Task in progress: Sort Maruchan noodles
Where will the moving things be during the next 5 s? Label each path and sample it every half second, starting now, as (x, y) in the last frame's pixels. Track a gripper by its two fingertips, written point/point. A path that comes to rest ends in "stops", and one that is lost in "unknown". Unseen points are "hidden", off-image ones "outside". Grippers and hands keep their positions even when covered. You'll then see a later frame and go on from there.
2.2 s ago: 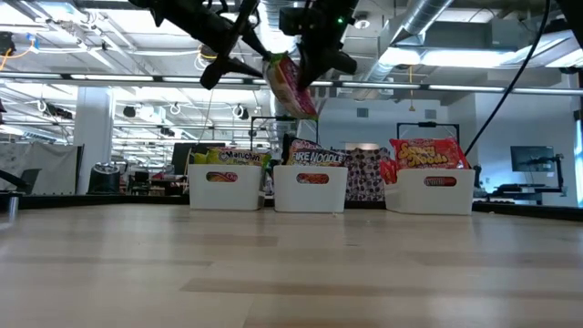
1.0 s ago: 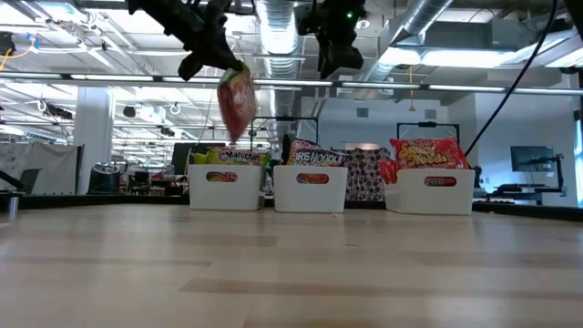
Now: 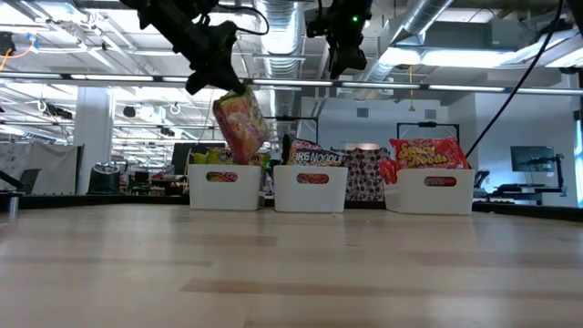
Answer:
green and pink Maruchan noodle packet: (241, 125) (235, 139) (231, 149) (231, 149) (231, 149) (231, 155) (231, 161) stops
robot's left gripper: (244, 90)/(244, 90) (226, 116)/(226, 116) (220, 124)/(220, 124) (214, 121)/(221, 118) (234, 90)/(238, 80) (216, 127)/(221, 121) (214, 166)/(220, 162) (206, 169)/(212, 166) (218, 154)/(221, 151) (213, 148)/(217, 145) (207, 163)/(211, 160)

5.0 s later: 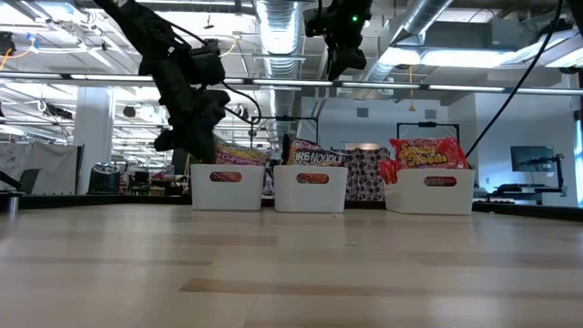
robot's left gripper: (207, 163)/(211, 160) (223, 124)/(226, 120) (219, 59)/(220, 53) (171, 39)/(167, 30) (135, 44)/(129, 36) (135, 80)/(130, 74) (135, 97)/(130, 90) stops
robot's right gripper: (330, 80)/(328, 72) (329, 80)/(329, 73) (350, 71)/(356, 72) (345, 25)/(354, 31) (344, 2)/(353, 11) outside outside (439, 51)/(440, 62) (446, 116)/(446, 126) (437, 108)/(440, 113) (443, 132)/(448, 135)

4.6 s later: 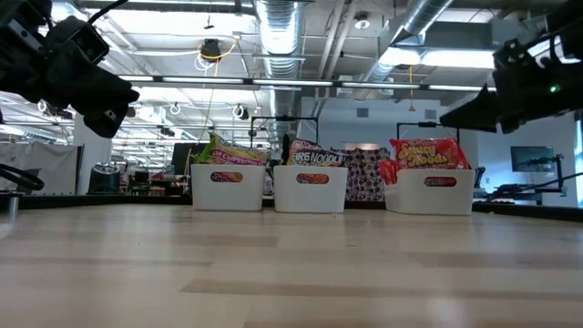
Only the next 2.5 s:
robot's right gripper: (439, 117)/(442, 121) (443, 133)/(448, 136) stops

